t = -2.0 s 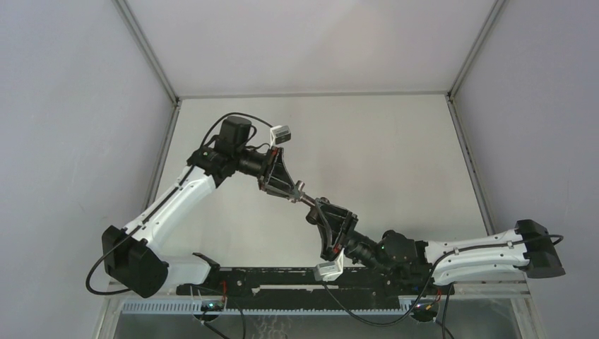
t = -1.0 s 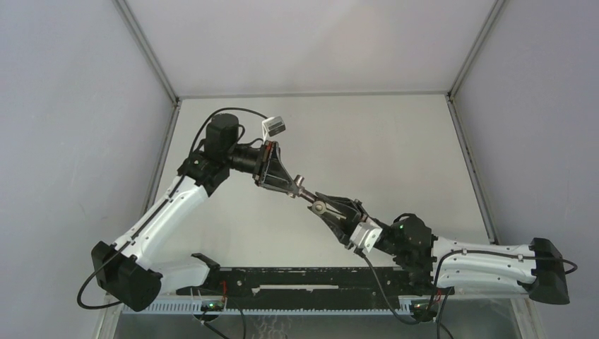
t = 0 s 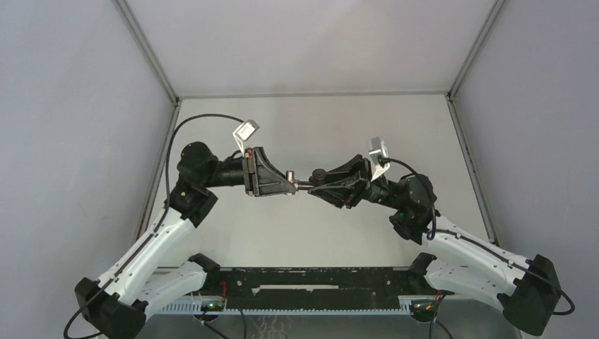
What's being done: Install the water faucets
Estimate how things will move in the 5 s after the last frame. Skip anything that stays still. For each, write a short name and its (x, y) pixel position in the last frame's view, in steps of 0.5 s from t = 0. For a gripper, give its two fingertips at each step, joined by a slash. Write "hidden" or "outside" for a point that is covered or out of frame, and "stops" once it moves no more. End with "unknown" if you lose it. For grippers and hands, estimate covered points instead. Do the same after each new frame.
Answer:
dark metal faucet with lever handle: (317, 181) (302, 167) (301, 164) (305, 167) (304, 169) (299, 170) (299, 177) (297, 180) (312, 173) (317, 175) (318, 179)
silver pipe fitting: (291, 182) (289, 193) (293, 189) (293, 186) hidden (287, 174) (289, 174) (284, 172) (290, 161) stops
robot's left gripper: (298, 186)/(297, 188) (296, 196)/(297, 200) (294, 189)/(297, 192) (294, 187)/(298, 191) (290, 185)/(295, 190) (284, 173)/(289, 177) (287, 174)/(292, 178) (282, 173)/(286, 175) (291, 162)/(292, 162) stops
robot's right gripper: (306, 188)/(307, 181) (291, 182)/(290, 178) (293, 173)/(295, 172) (296, 172)/(300, 173) (296, 174)/(302, 178) (293, 173)/(306, 182) (312, 166)/(324, 174) (331, 172)/(340, 166) (326, 174)/(338, 164) (312, 188)/(317, 173) (305, 182)/(305, 182)

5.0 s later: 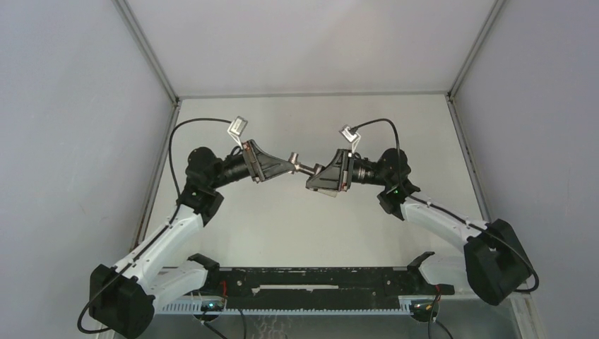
silver pipe fitting: (293, 163) (289, 168) (288, 171) (288, 173) (288, 175) (288, 175) (287, 174) (283, 176) (286, 175) (285, 178) (285, 181)
robot's left gripper: (294, 165)/(295, 165) (294, 174)/(294, 175) (297, 186)/(296, 189) (296, 184)/(297, 186) (297, 183)/(297, 185) (297, 182)/(297, 184) (295, 182)/(295, 183) (291, 182)/(292, 184) (295, 182)/(296, 183) (291, 186)/(293, 183) (291, 189)/(293, 186)
robot's right gripper: (306, 183)/(306, 182) (308, 186)/(306, 187) (307, 186)/(306, 187) (308, 189)/(307, 190) (307, 193)/(307, 193) (307, 193)/(307, 193) (307, 189)/(306, 191) (311, 179)/(310, 189) (316, 173)/(317, 182) (331, 180)/(338, 178) (303, 213)/(316, 181)

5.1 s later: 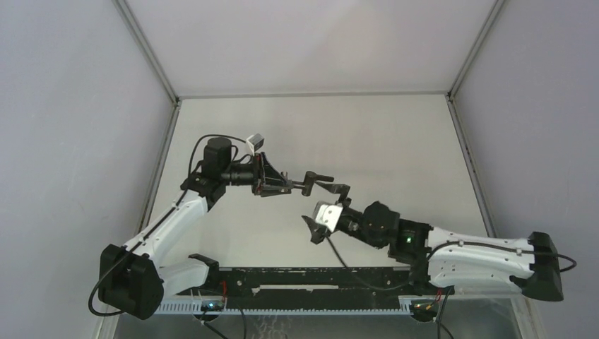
dark metal faucet with lever handle: (312, 183) (310, 183) (308, 180) (307, 179) (306, 182) (304, 192) (304, 189) (306, 193) (307, 199) (308, 194) (308, 189)
robot's right gripper: (303, 214)/(315, 183) (303, 204)/(313, 181) (303, 200)/(312, 179) (304, 192)/(309, 182) (304, 196)/(307, 186) (306, 206)/(311, 183) (299, 206)/(309, 178) (300, 193)/(301, 190) (303, 193)/(303, 191) (310, 188)/(311, 192) (317, 190)/(330, 181)

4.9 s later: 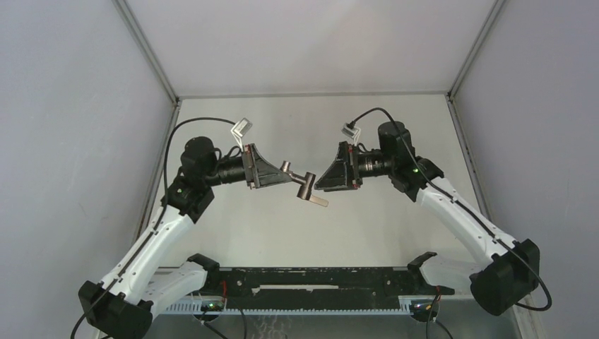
silver pipe fitting: (285, 170) (285, 172) (285, 174) (285, 173) (285, 172) (287, 175) (289, 178) (289, 179) (290, 180) (288, 183) (292, 181)
robot's left gripper: (290, 177)/(291, 177) (290, 179)/(291, 177) (289, 180)/(291, 178) (289, 179)/(291, 178) (290, 177)/(292, 175) (291, 182)/(293, 180) (294, 186)/(296, 185) (294, 187)/(296, 186) stops
robot's right gripper: (315, 186)/(324, 188) (324, 205)/(340, 174) (304, 216)/(315, 188) (305, 196)/(312, 183) (311, 189)/(316, 181) (310, 176)/(313, 171) (314, 176)/(326, 163) (311, 196)/(324, 172) (312, 189)/(314, 184) (308, 186)/(309, 185) (316, 176)/(330, 168)

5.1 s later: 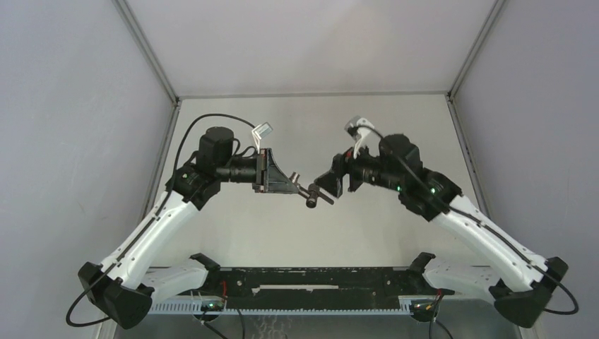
dark metal faucet with lever handle: (314, 195) (314, 196) (314, 197) (314, 199) (313, 203) (312, 199) (309, 202) (306, 206) (305, 207) (306, 202) (303, 189)
silver pipe fitting: (293, 181) (294, 180) (296, 180) (298, 181) (297, 181) (295, 178) (294, 179) (293, 180) (293, 181) (293, 178) (286, 170)
robot's left gripper: (296, 190)/(298, 189) (298, 188)/(301, 188) (299, 188)/(301, 188) (300, 188)/(302, 187) (300, 189)/(302, 189) (298, 185)/(300, 185) (298, 185)/(300, 185) (296, 187)/(299, 187) (294, 187)/(296, 187) (295, 185)/(297, 184) (289, 175)/(292, 173)
robot's right gripper: (315, 181)/(331, 168) (312, 213)/(325, 183) (307, 199)/(313, 187) (311, 196)/(315, 189) (313, 204)/(314, 192) (313, 197)/(324, 175) (310, 198)/(318, 179) (310, 195)/(310, 194) (306, 200)/(307, 196) (314, 185)/(329, 171) (304, 215)/(320, 186)

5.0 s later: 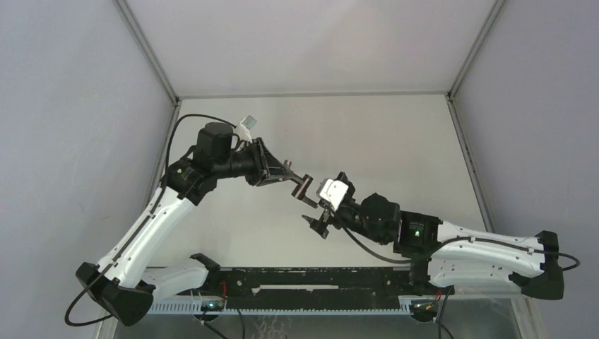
dark metal faucet with lever handle: (302, 188) (306, 185) (308, 184) (310, 183) (310, 185) (312, 188) (319, 184) (351, 165) (375, 147) (380, 141) (381, 141)
silver pipe fitting: (285, 169) (289, 169) (290, 167) (290, 165) (291, 168) (296, 173) (307, 171) (342, 154) (370, 138) (378, 135) (379, 134)
robot's left gripper: (289, 175)/(292, 173) (292, 175)/(296, 172) (294, 175)/(297, 171) (296, 172)/(299, 169) (296, 174)/(299, 170) (296, 176)/(307, 161) (286, 170)/(298, 154) (285, 170)/(296, 154) (270, 171)/(282, 160) (256, 179)/(275, 172) (243, 172)/(265, 165)
robot's right gripper: (303, 215)/(320, 185) (298, 202)/(318, 177) (301, 191)/(316, 175) (306, 185)/(314, 178) (306, 187)/(313, 180) (308, 190)/(315, 183) (320, 187)/(328, 180) (350, 170)/(359, 169) (374, 140)/(380, 143) (380, 117)/(397, 128) (382, 119)/(408, 132)

